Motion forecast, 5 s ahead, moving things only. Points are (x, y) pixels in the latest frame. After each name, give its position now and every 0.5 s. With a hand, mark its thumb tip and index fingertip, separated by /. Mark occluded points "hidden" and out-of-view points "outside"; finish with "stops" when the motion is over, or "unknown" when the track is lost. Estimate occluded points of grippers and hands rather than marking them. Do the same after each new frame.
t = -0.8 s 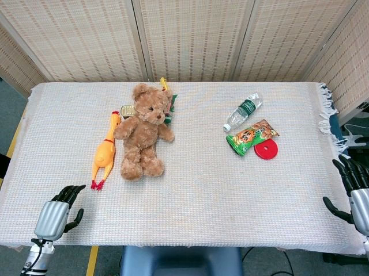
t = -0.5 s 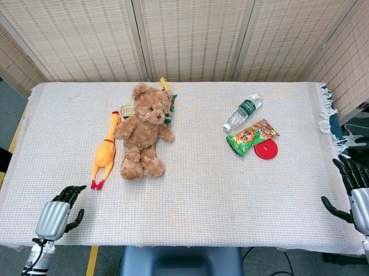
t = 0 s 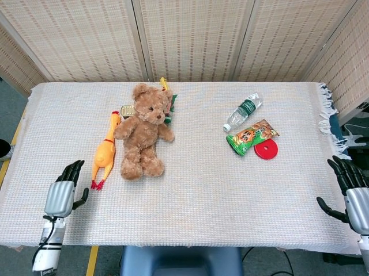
left robot hand: (87, 189)/(84, 160) (104, 165)/(97, 137) (117, 148)/(106, 121) (126, 141)/(115, 115) (128, 139)/(119, 118) (124, 137)/(121, 122) (123, 136)/(121, 125) (125, 139)/(123, 129) (126, 143)/(124, 133) (128, 144)/(126, 135) (125, 152)/(123, 131)

